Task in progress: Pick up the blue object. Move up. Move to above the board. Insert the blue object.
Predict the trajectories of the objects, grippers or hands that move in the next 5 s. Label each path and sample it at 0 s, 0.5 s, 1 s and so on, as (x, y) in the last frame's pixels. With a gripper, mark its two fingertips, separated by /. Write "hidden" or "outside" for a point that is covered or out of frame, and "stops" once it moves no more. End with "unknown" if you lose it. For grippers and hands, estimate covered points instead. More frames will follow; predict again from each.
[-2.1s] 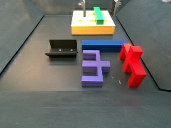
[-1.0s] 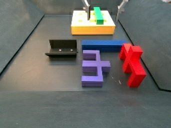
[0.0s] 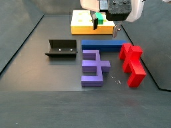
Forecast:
gripper: (95, 29)/(113, 36) (97, 26)/(113, 34) (97, 26)/(112, 34) (98, 25)/(111, 34) (99, 25)/(109, 34) (98, 24)/(105, 33) (99, 26)/(103, 35) (99, 29)/(103, 39) (102, 37)/(106, 47) (103, 39)/(107, 50) (105, 42)/(106, 47)

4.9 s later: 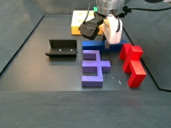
long blue block: (104, 46) (106, 45) (105, 44) (106, 38) (108, 21) (111, 0) hidden hidden hidden hidden hidden
gripper: (104, 42)/(106, 47) (105, 41)/(107, 46) (104, 40)/(106, 44) (103, 39)/(105, 43) (106, 20)/(109, 23) outside outside outside outside outside outside

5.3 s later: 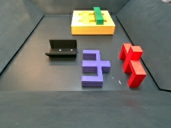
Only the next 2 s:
long blue block: hidden hidden (86, 10) (87, 14) (86, 16)
gripper: outside outside (82, 6)/(88, 7) (83, 11)/(89, 12) (83, 12)/(89, 12)

